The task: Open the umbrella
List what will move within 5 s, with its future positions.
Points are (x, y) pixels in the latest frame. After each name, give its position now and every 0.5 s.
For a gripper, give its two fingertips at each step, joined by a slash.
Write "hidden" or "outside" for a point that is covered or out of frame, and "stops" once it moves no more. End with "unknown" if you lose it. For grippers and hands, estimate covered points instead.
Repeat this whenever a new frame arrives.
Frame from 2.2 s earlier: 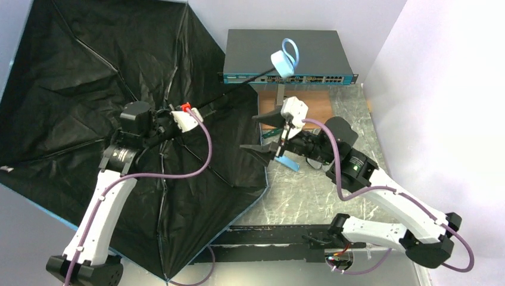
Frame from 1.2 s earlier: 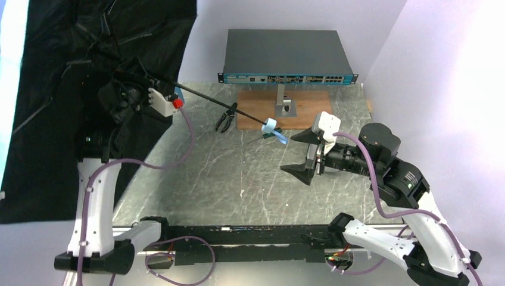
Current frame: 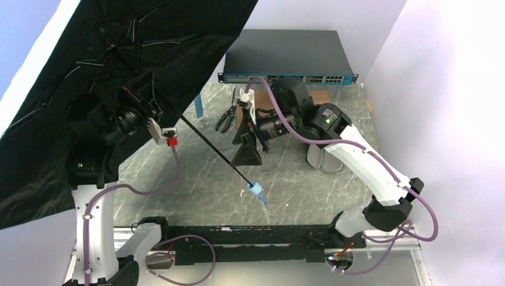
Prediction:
light blue umbrella with black lining: (112, 87) (112, 87) (113, 86) (116, 85) (118, 84) (109, 79) (104, 74) (86, 65) (59, 72) (71, 94) (119, 110)
left gripper: (152, 73)/(139, 78) (154, 73)/(141, 78) (159, 73)/(146, 77) (158, 65)/(146, 70) (150, 54)/(138, 59) (143, 46)/(131, 51) (139, 41)/(127, 46) (115, 39)/(105, 46) (81, 48)/(73, 57) (90, 69)/(81, 78) (133, 98)/(121, 105)
right gripper: (230, 164)/(233, 143) (232, 174)/(235, 157) (239, 171)/(240, 158) (239, 165)/(240, 152) (235, 156)/(239, 146) (230, 148)/(235, 139) (227, 144)/(230, 135) (235, 158)/(238, 148) (254, 183)/(252, 168) (254, 182)/(250, 160) (233, 176)/(237, 151)

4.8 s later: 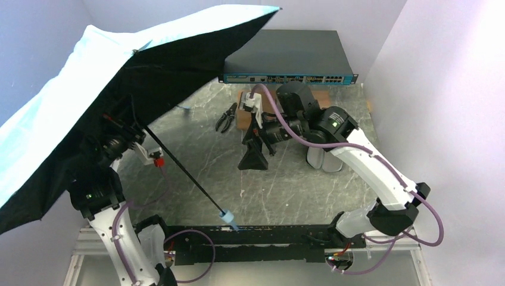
light blue umbrella with black lining: (118, 107) (120, 117) (118, 106) (119, 100) (132, 86) (133, 79) (124, 82) (115, 89) (111, 102) (112, 115) (117, 103)
left gripper: (130, 96)/(118, 104) (138, 101)/(126, 107) (139, 91)/(128, 97) (144, 82)/(132, 88) (157, 72)/(145, 77) (160, 62)/(147, 66) (151, 63)/(139, 68) (138, 71)/(127, 79) (136, 79)/(125, 88) (136, 84)/(125, 93) (142, 82)/(131, 91)
right gripper: (238, 168)/(243, 142) (222, 194)/(223, 171) (218, 202)/(218, 184) (220, 194)/(221, 177) (224, 182)/(227, 165) (226, 171)/(229, 156) (225, 168)/(228, 154) (224, 170)/(226, 156) (225, 179)/(226, 163) (224, 181)/(226, 165) (227, 186)/(229, 168)

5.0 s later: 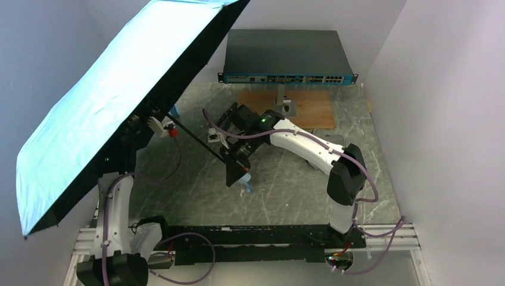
light blue umbrella with black lining: (117, 103) (121, 117) (125, 118) (125, 107) (110, 129) (118, 131) (126, 126) (134, 110) (130, 98) (128, 93) (121, 96)
left gripper: (142, 82)/(131, 91) (140, 95)/(130, 104) (144, 98)/(133, 107) (145, 83)/(133, 89) (135, 100)/(125, 107) (145, 113)/(133, 120) (149, 110)/(137, 117) (150, 93)/(137, 98) (147, 82)/(135, 86) (145, 78)/(133, 83) (137, 83)/(126, 89)
right gripper: (227, 186)/(230, 168) (234, 194)/(234, 175) (237, 197)/(237, 178) (231, 185)/(232, 169) (231, 192)/(232, 174) (234, 195)/(234, 176) (234, 190)/(234, 173) (231, 174)/(233, 163) (226, 163)/(231, 154) (222, 160)/(227, 151) (222, 170)/(225, 160)

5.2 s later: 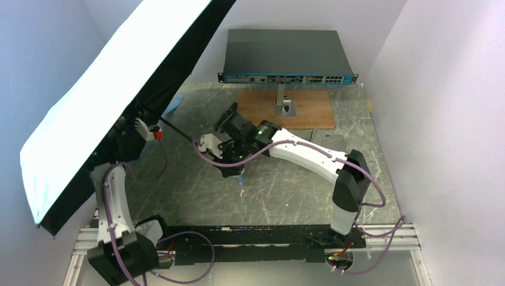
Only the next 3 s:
light blue umbrella with black lining: (117, 99) (107, 108) (110, 117) (114, 120) (121, 114) (131, 105) (131, 100)
left gripper: (133, 87)/(122, 94) (131, 89)/(120, 97) (133, 92)/(122, 100) (136, 92)/(125, 100) (144, 89)/(132, 96) (156, 83)/(143, 88) (156, 76)/(144, 81)
right gripper: (223, 177)/(225, 165) (225, 188)/(226, 171) (229, 190)/(229, 170) (228, 189)/(230, 171) (230, 189)/(232, 174) (231, 191)/(234, 176) (228, 186)/(230, 171)

